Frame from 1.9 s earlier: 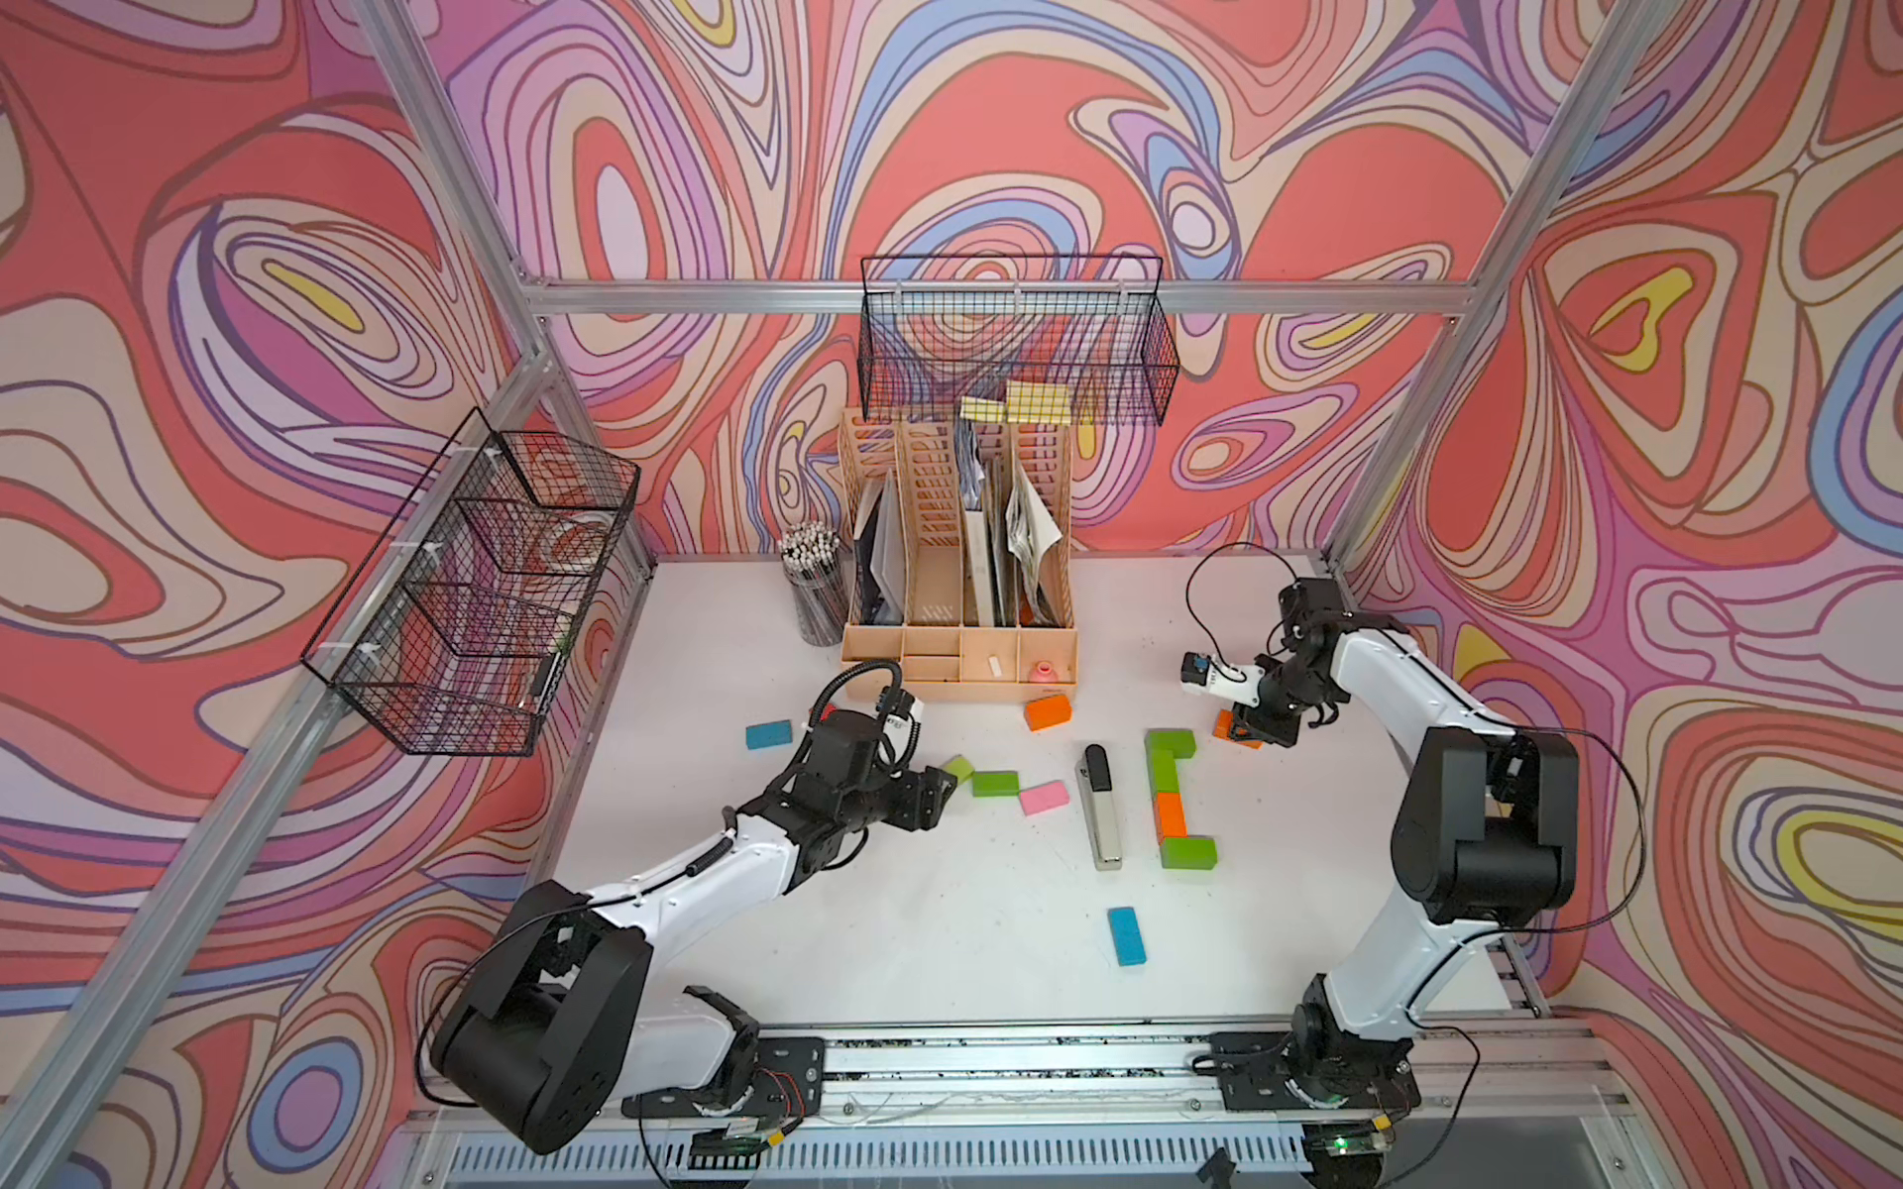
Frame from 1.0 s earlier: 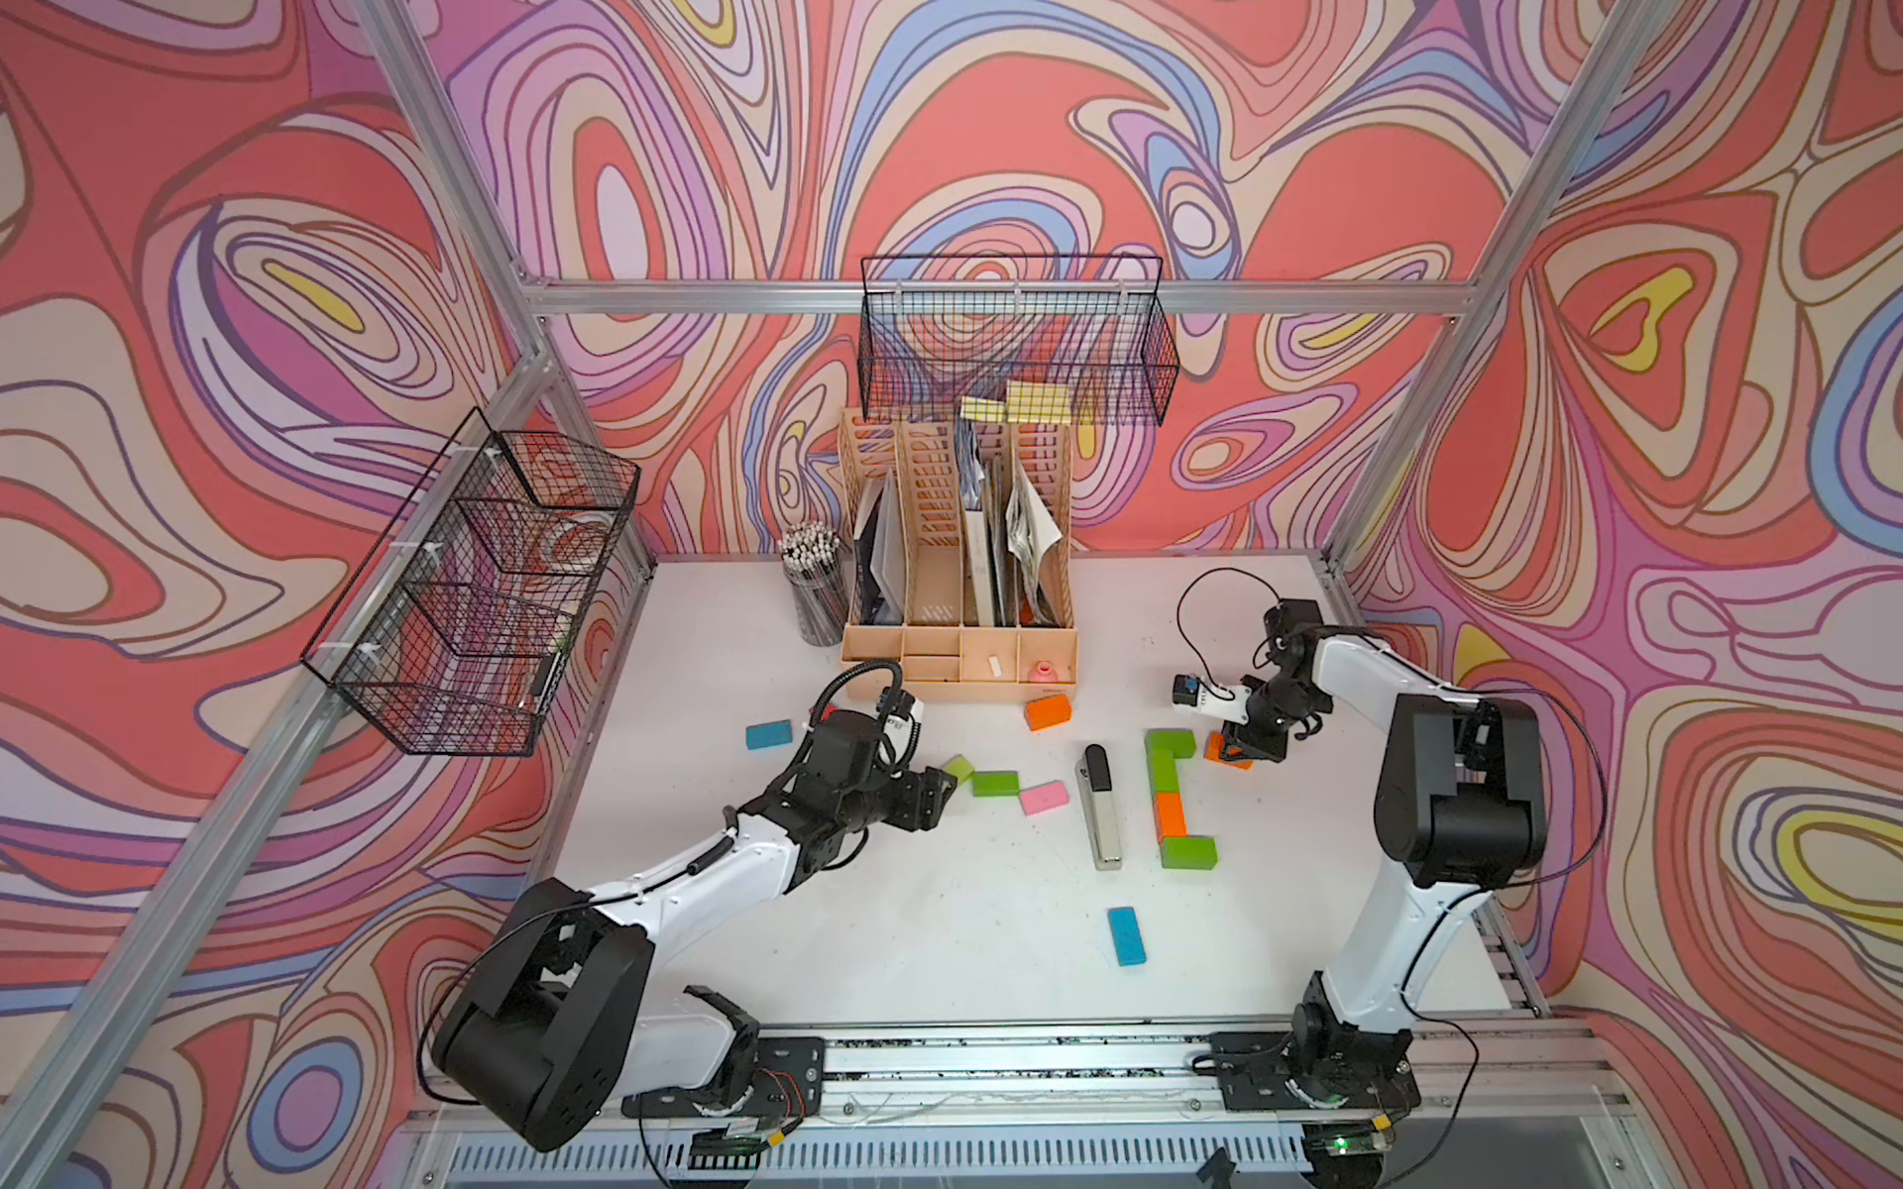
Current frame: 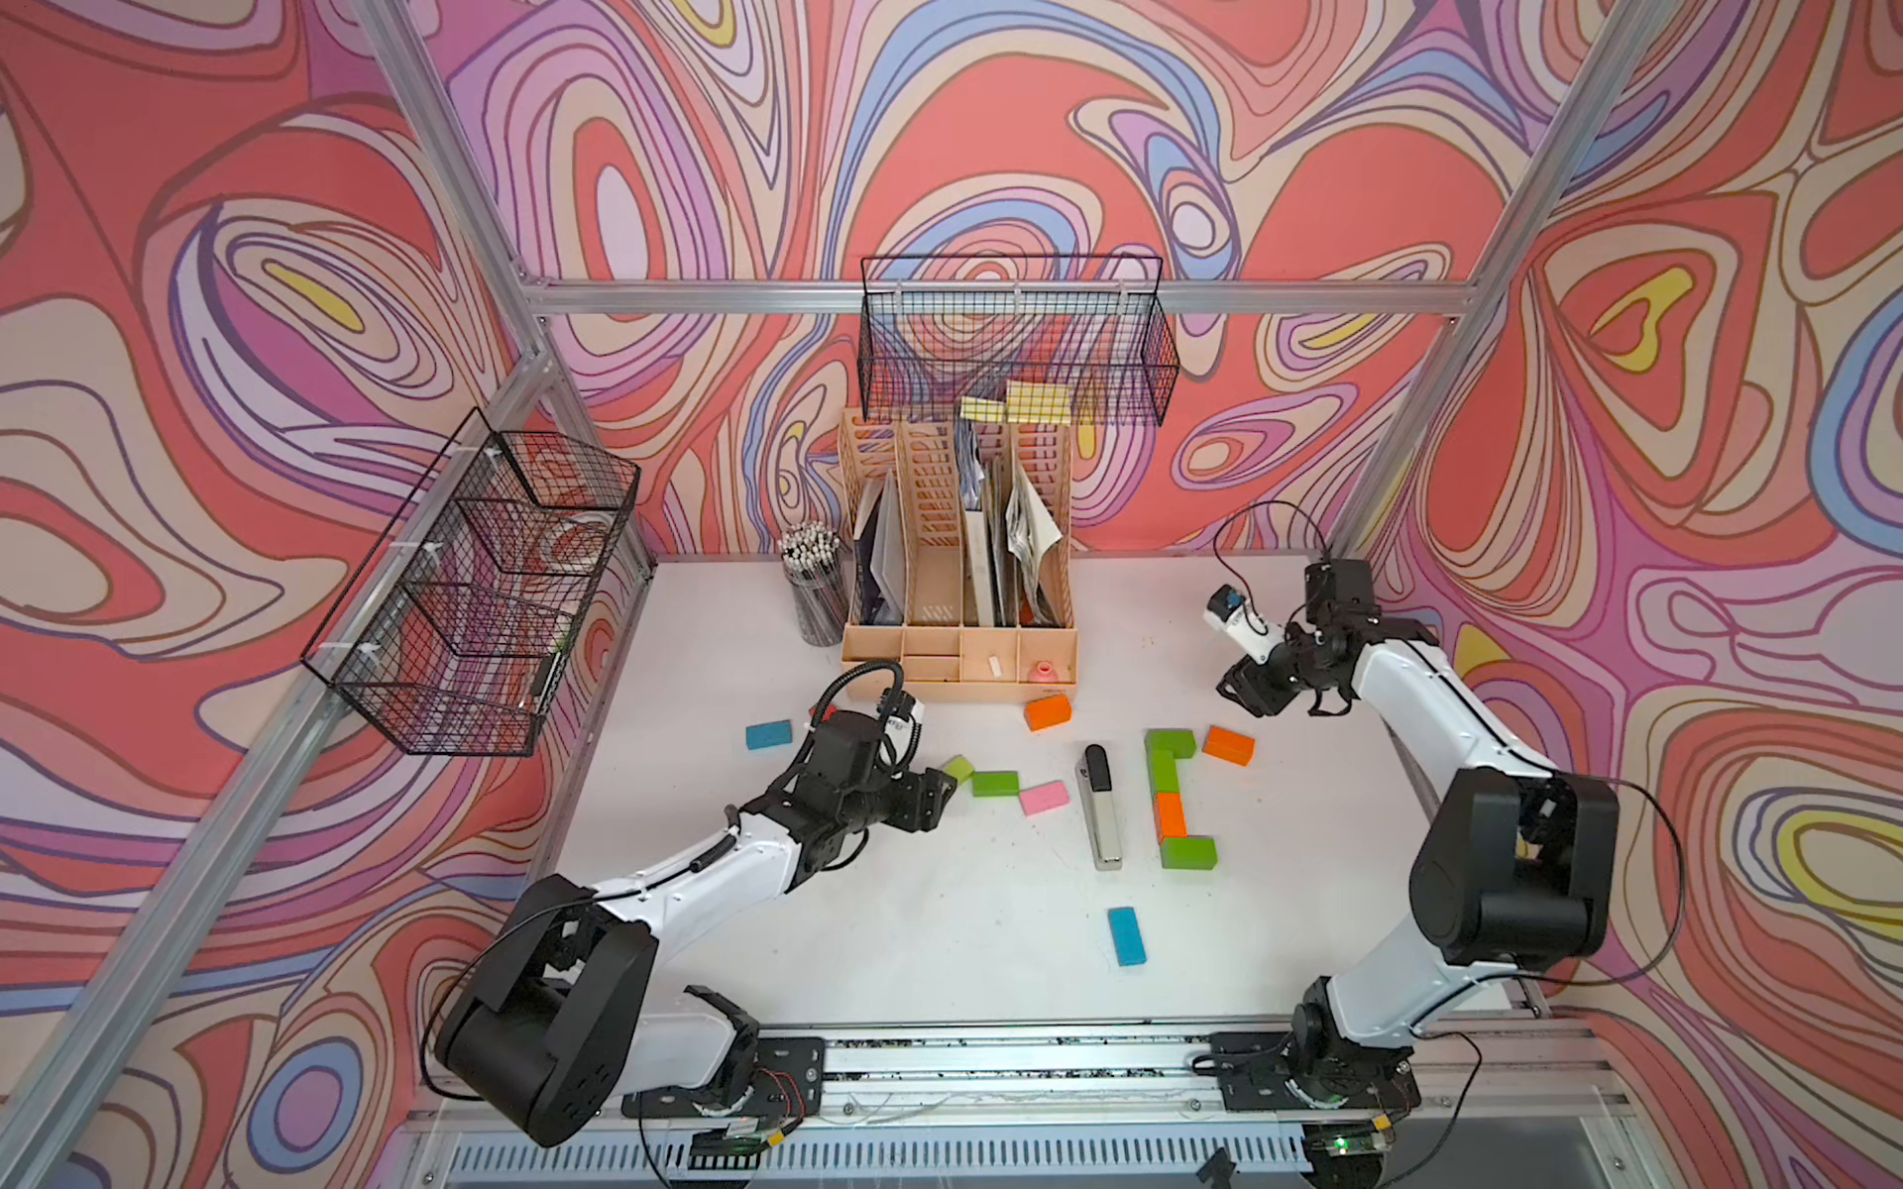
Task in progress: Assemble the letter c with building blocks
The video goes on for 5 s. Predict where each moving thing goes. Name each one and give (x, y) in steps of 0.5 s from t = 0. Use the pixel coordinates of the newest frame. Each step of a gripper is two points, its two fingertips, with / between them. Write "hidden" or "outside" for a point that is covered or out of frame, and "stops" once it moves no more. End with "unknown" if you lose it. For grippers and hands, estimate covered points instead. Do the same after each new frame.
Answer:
robot's right gripper: (1220, 691)/(1248, 665) (1238, 722)/(1281, 738) (1231, 710)/(1280, 738) (1224, 723)/(1274, 753) (1223, 731)/(1275, 761) (1216, 728)/(1269, 759) (1210, 725)/(1262, 754) (1210, 729)/(1258, 754) stops

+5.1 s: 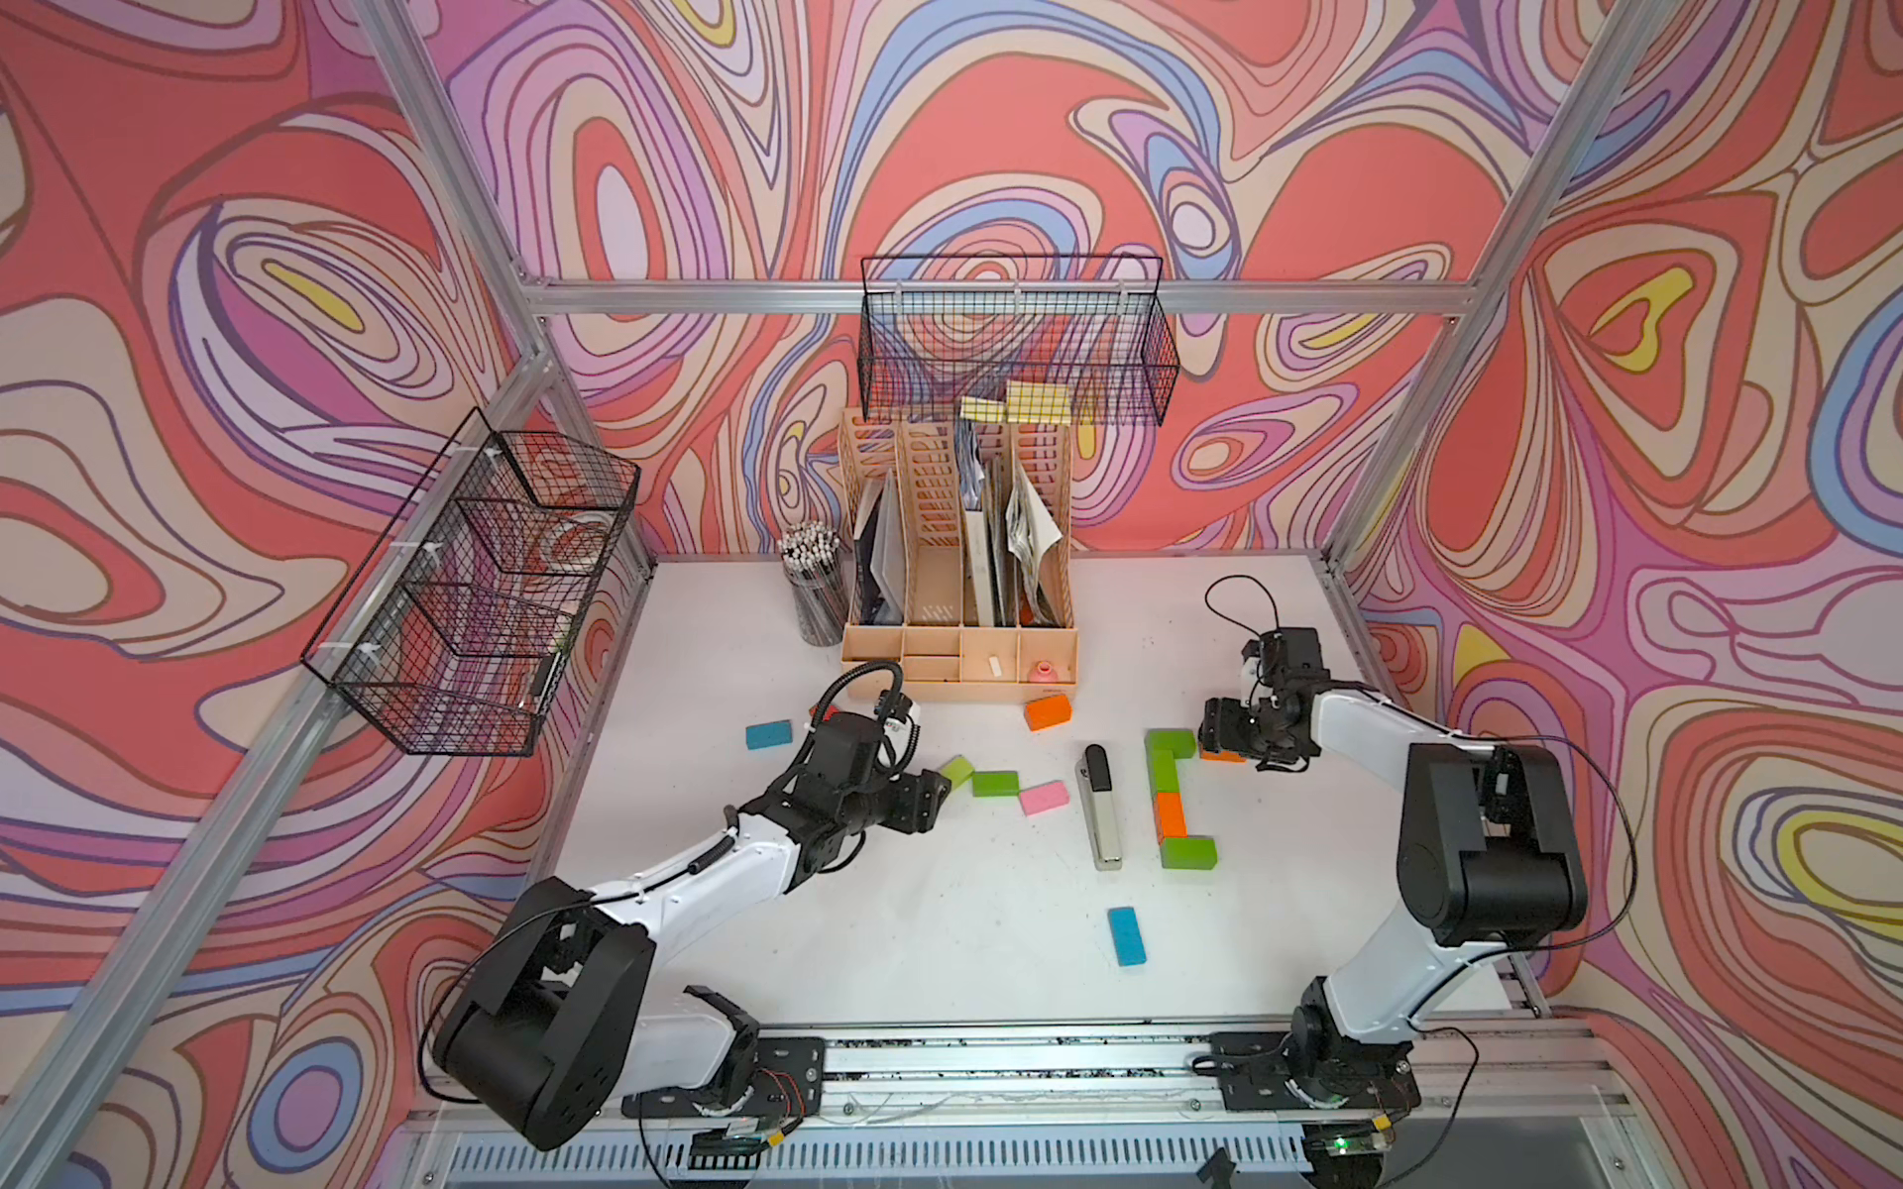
robot's right gripper: (1200, 735)/(1248, 744) (1212, 713)/(1262, 723) (1246, 740)/(1302, 750) (1256, 737)/(1310, 745) (1262, 746)/(1299, 748) (1256, 755)/(1293, 757) (1249, 751)/(1289, 754) (1249, 747)/(1290, 751) (1245, 741)/(1286, 747) stops

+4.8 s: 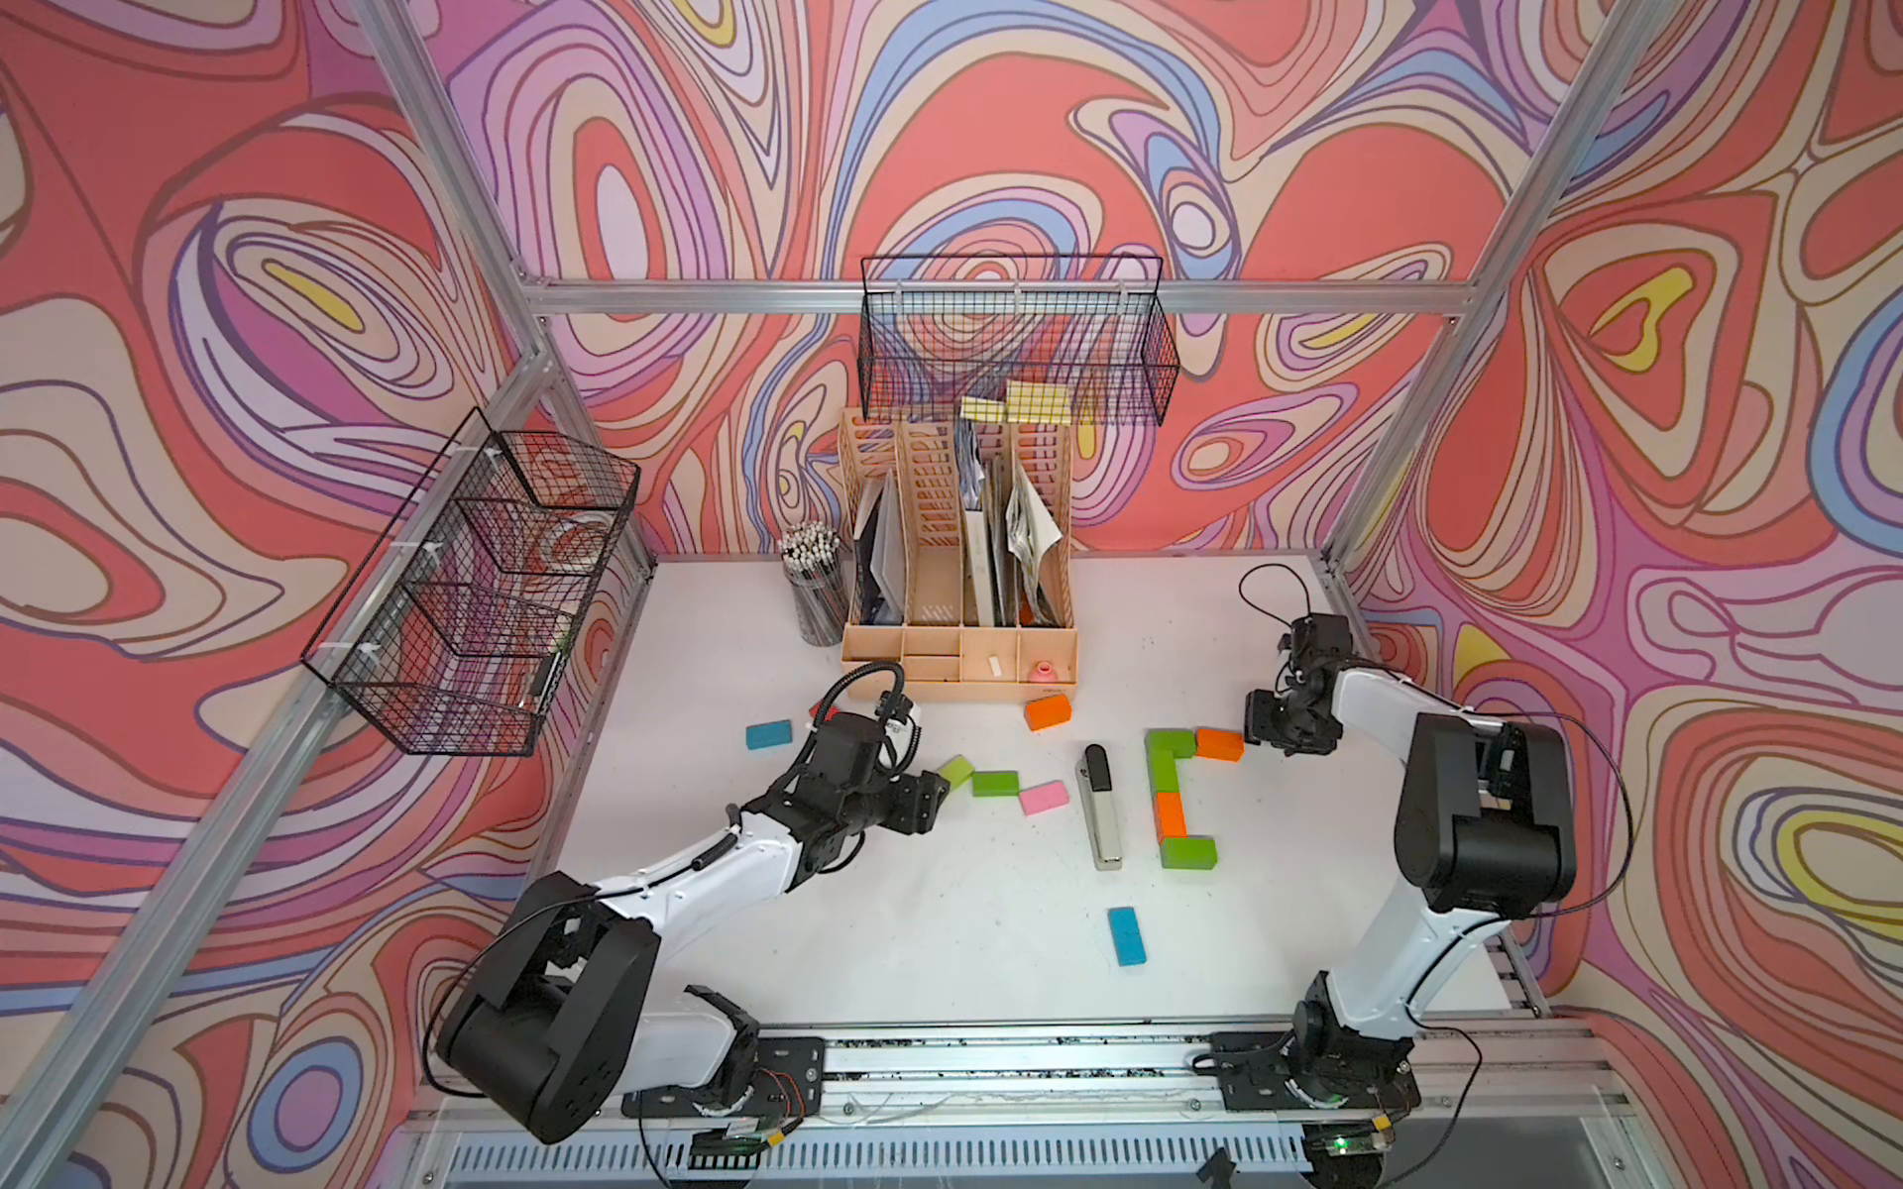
robot's right gripper: (1248, 732)/(1290, 739) (1242, 727)/(1285, 735) (1242, 723)/(1286, 732) (1245, 722)/(1291, 731) (1242, 722)/(1288, 732) (1240, 723)/(1285, 733) (1242, 732)/(1287, 741) (1244, 733)/(1291, 743) (1222, 695)/(1265, 703) (1071, 712)/(1115, 699) (1034, 719)/(1087, 708)

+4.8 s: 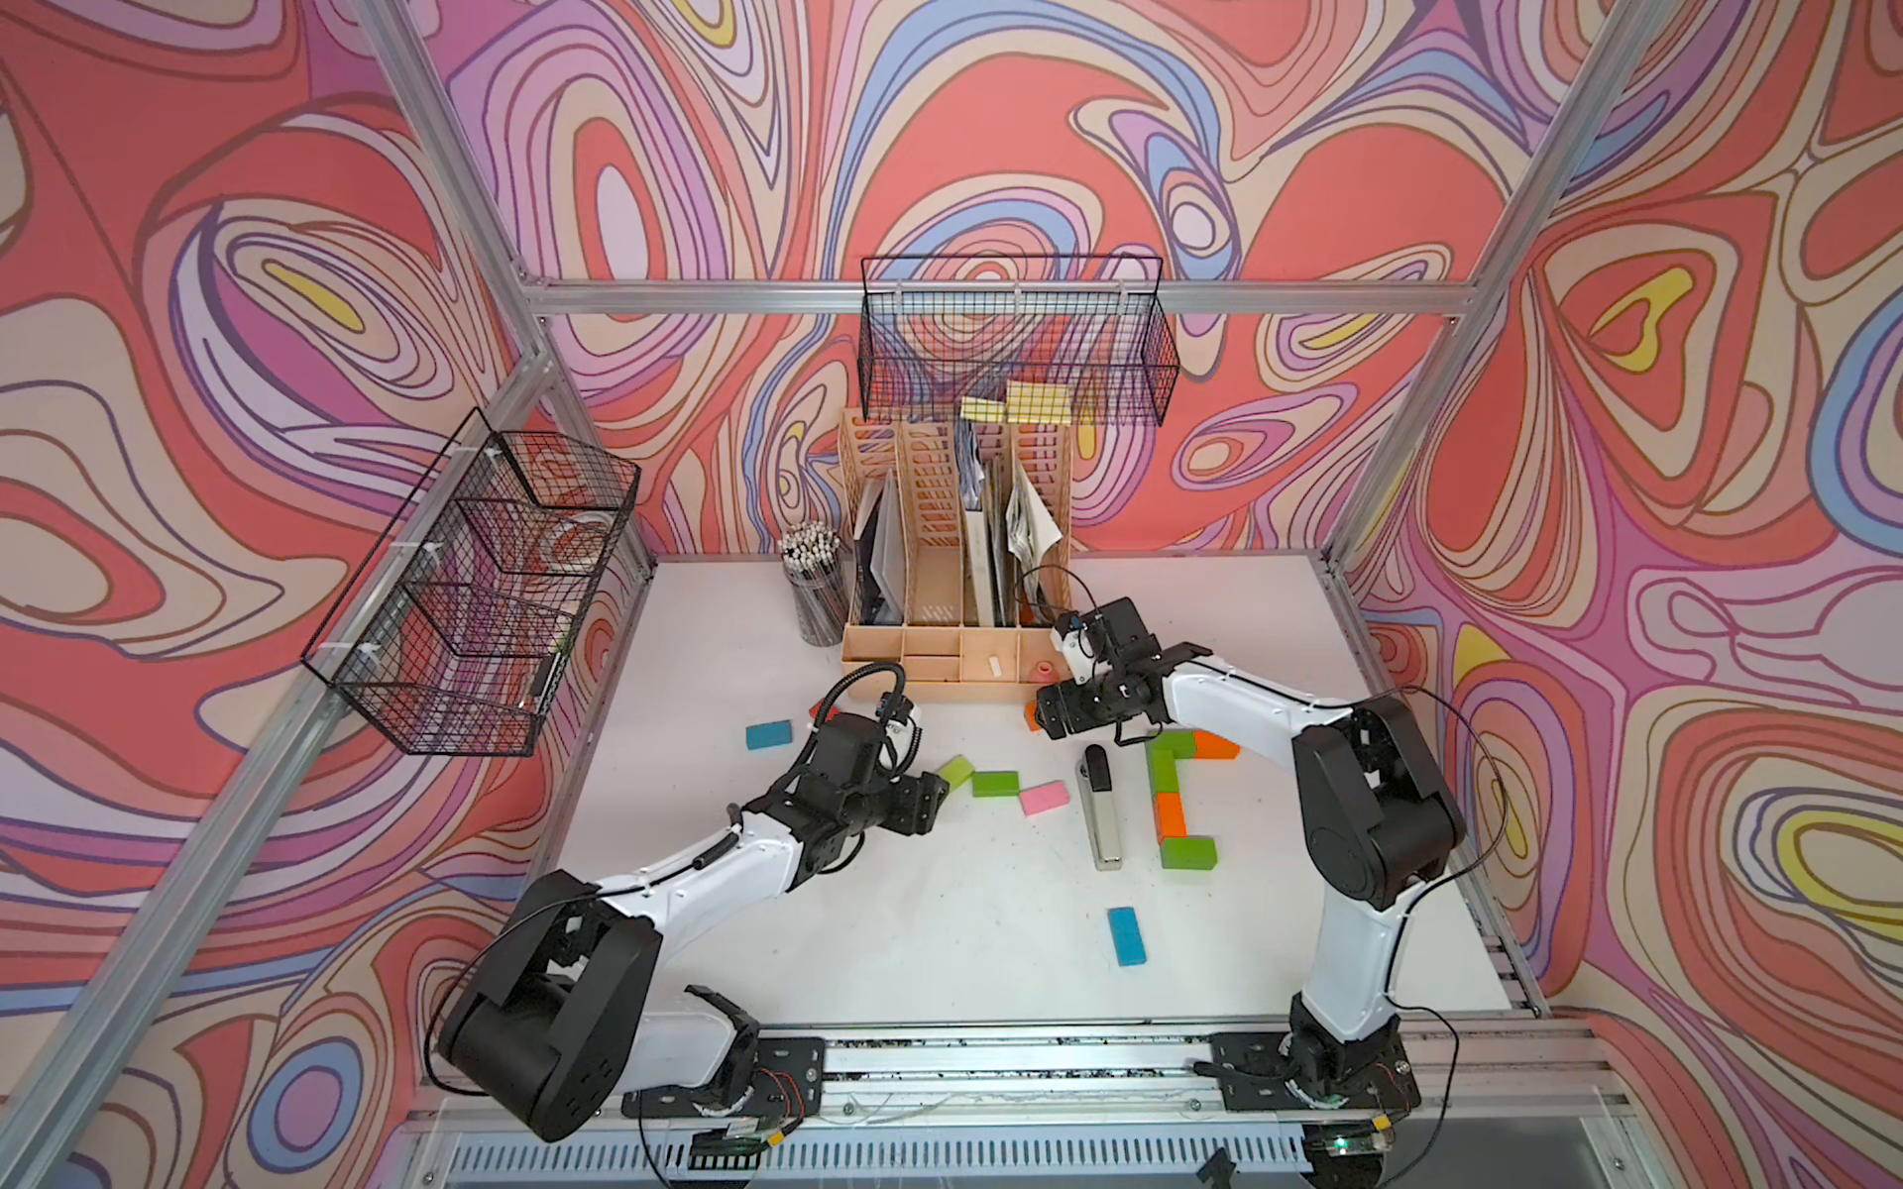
orange block: (1047, 710) (1047, 710) (1047, 710) (1047, 710) (1049, 708) hidden hidden hidden hidden (1249, 847) (1250, 847)
robot's left gripper: (902, 771)/(947, 785) (902, 773)/(947, 786) (903, 773)/(947, 787) (903, 773)/(947, 787) (903, 773)/(947, 787) (914, 776)/(957, 790) (941, 780)/(978, 797) stops
robot's right gripper: (1038, 717)/(1090, 702) (1025, 718)/(1079, 707) (1026, 724)/(1073, 714) (1023, 719)/(1069, 711) (1028, 716)/(1066, 709) (1060, 683)/(1101, 678) (1176, 738)/(1225, 744) (1225, 804)/(1275, 821) (1227, 822)/(1276, 841) stops

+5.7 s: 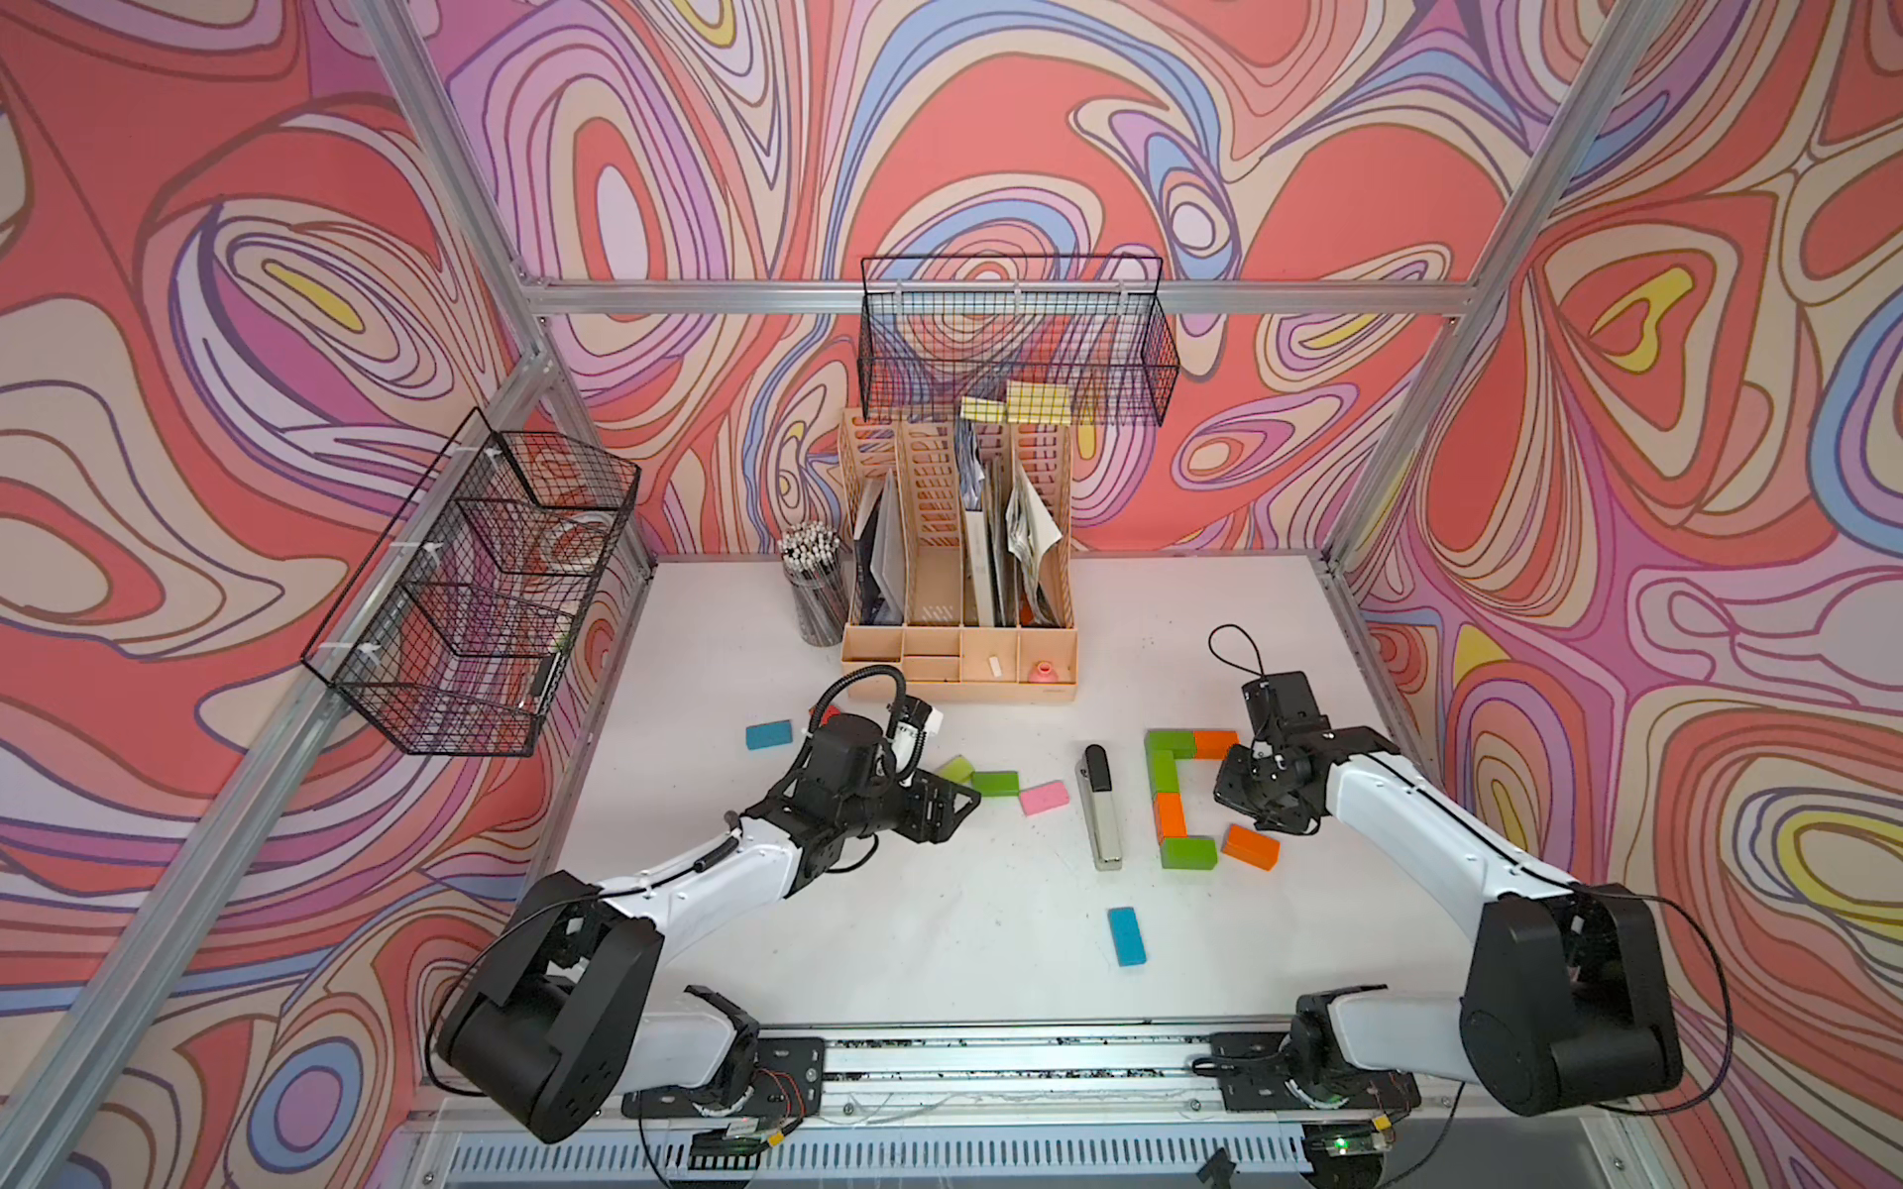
robot's right gripper: (1239, 797)/(1245, 799) (1232, 802)/(1233, 802) (1234, 813)/(1235, 814) (1233, 824)/(1234, 825) (1255, 808)/(1256, 809) (1301, 827)/(1302, 828) (1280, 842)/(1281, 843) stops

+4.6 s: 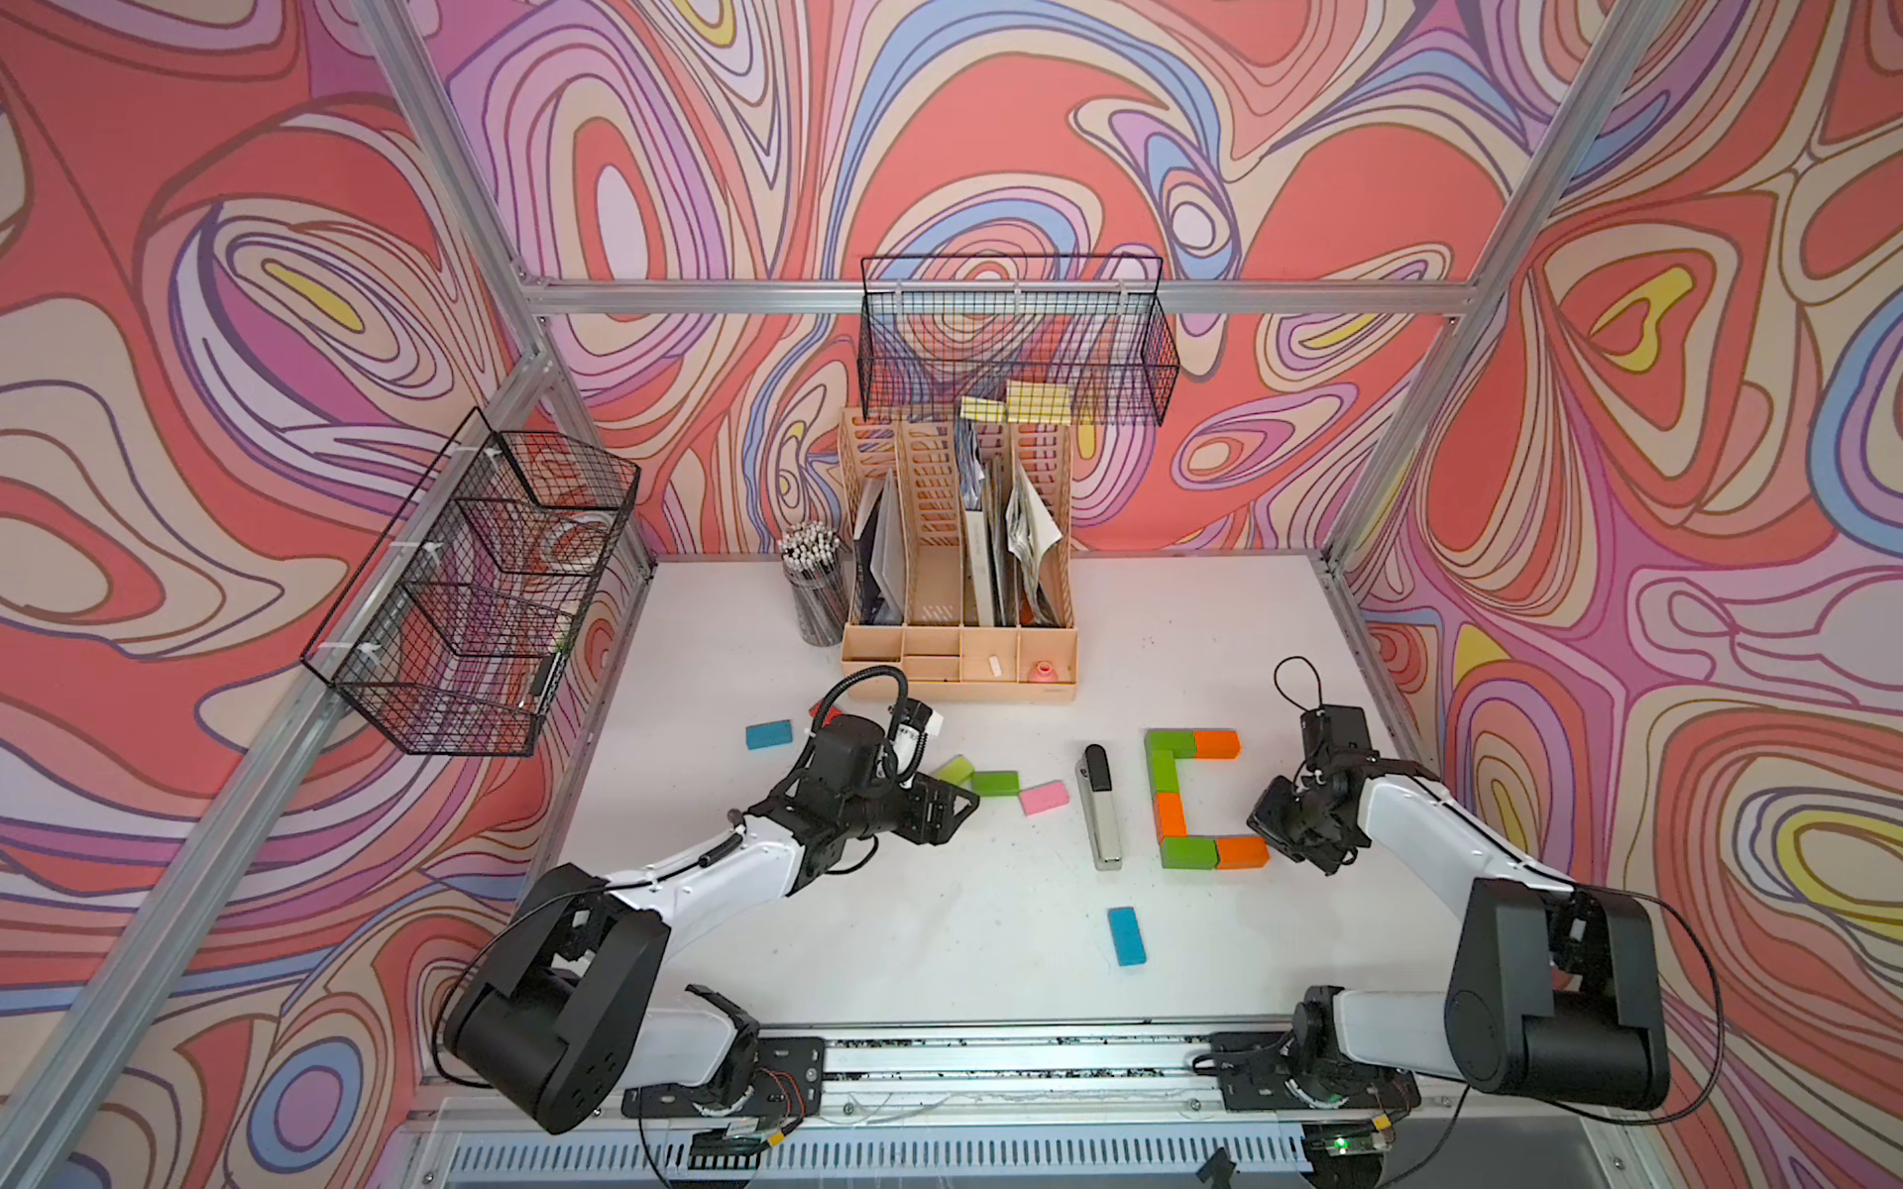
robot's left gripper: (940, 783)/(977, 800) (939, 783)/(976, 800) (938, 782)/(975, 799) (913, 773)/(956, 784) (911, 765)/(957, 775) (923, 760)/(965, 772) (934, 769)/(969, 780) (926, 787)/(949, 792) (890, 826)/(912, 827) (879, 837)/(902, 837) (871, 832)/(914, 832)
robot's right gripper: (1270, 841)/(1271, 841) (1270, 843)/(1271, 844) (1284, 801)/(1285, 801) (1183, 715)/(1218, 726) (1093, 721)/(1132, 724) (1071, 730)/(1108, 727) (1076, 736)/(1109, 731) (1058, 749)/(1087, 743) (1046, 761)/(1073, 756) stops

